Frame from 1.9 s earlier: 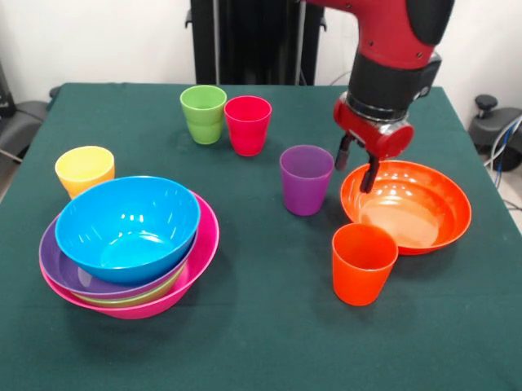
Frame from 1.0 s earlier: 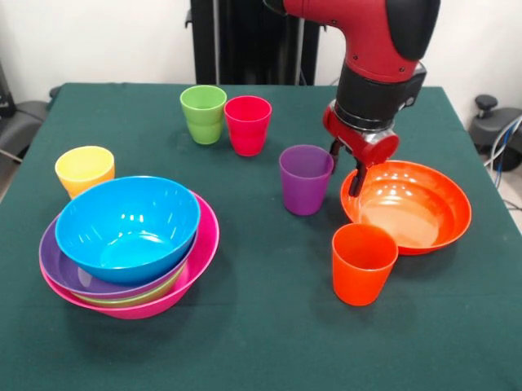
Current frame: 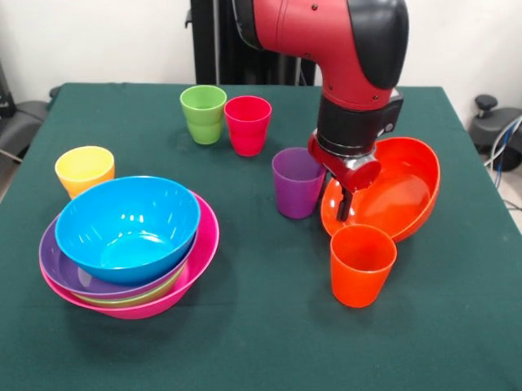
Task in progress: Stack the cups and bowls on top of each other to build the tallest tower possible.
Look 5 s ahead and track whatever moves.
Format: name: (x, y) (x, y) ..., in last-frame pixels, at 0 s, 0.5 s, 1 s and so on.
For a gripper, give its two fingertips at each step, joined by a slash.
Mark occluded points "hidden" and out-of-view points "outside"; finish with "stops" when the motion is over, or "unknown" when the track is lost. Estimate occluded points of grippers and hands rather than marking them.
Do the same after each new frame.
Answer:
orange bowl: (381, 191) (386, 192) (407, 203) (413, 205) (413, 205) (413, 205) (413, 205) (413, 205) (413, 205) (415, 205) (421, 205)
purple cup: (299, 182) (299, 182) (300, 182) (300, 182) (300, 182) (300, 182) (300, 182) (300, 182) (291, 180) (285, 178) (298, 182)
gripper: (338, 227)/(322, 210) (340, 226)/(324, 209) (365, 214)/(345, 198) (387, 202)/(363, 188) (387, 205)/(363, 191) (375, 207)/(352, 194) (380, 191)/(355, 179) (374, 193)/(350, 180) (347, 202)/(324, 190) (346, 206)/(322, 195) (360, 206)/(335, 196)

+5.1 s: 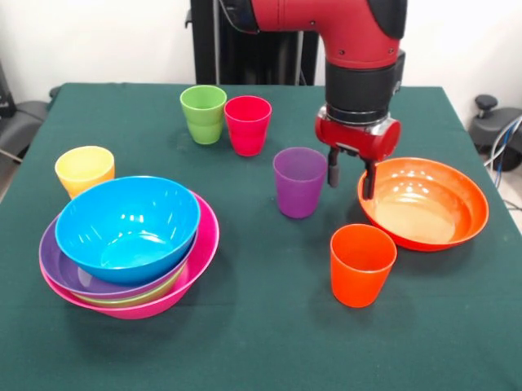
gripper: (366, 206)/(341, 196) (380, 197)/(353, 188) (374, 185)/(346, 175) (372, 188)/(345, 178) (373, 193)/(347, 183) (369, 197)/(344, 188) (369, 208)/(345, 198) (376, 220)/(351, 210) (376, 223)/(363, 218) (378, 226)/(369, 223) (379, 226)/(371, 223)

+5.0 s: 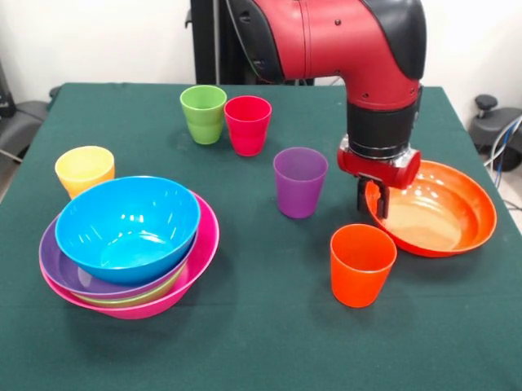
orange bowl: (431, 209) (423, 194) (359, 111) (307, 50) (247, 55) (202, 101) (183, 137) (175, 148) (142, 156) (113, 176) (99, 174)
gripper: (380, 223)/(372, 220) (361, 172)/(361, 172) (291, 81)/(291, 81) (244, 26)/(244, 26) (177, 50)/(177, 50) (140, 109)/(140, 109) (128, 144)/(128, 144) (110, 144)/(110, 144) (72, 157)/(72, 157) (51, 180)/(51, 180) (37, 167)/(37, 167)

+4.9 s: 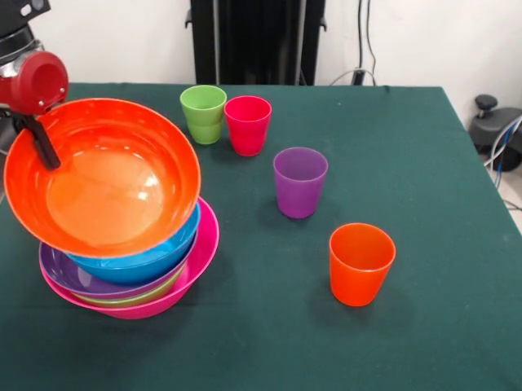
orange bowl: (102, 178) (86, 158) (93, 149) (106, 154) (116, 162) (121, 167) (127, 174) (124, 191) (111, 216) (106, 220) (108, 207)
gripper: (43, 175)/(43, 175) (28, 154)/(28, 154) (33, 140)/(33, 140) (54, 153)/(54, 153) (66, 161)/(66, 161) (71, 164)/(71, 164) (71, 171)/(71, 171) (63, 195)/(63, 195) (48, 224)/(48, 224) (42, 229)/(42, 229) (57, 202)/(57, 202)

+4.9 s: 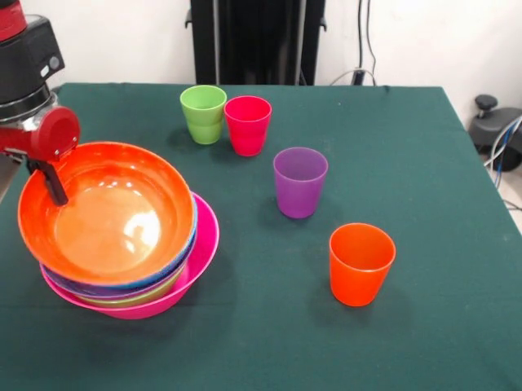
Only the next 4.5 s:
orange bowl: (106, 213) (116, 182) (119, 181) (116, 191) (113, 197) stops
gripper: (52, 212)/(52, 212) (74, 171)/(74, 171) (80, 169)/(79, 169) (94, 173)/(68, 169) (97, 174)/(71, 170) (91, 169)/(63, 165) (83, 154)/(53, 150) (71, 90)/(37, 86) outside outside

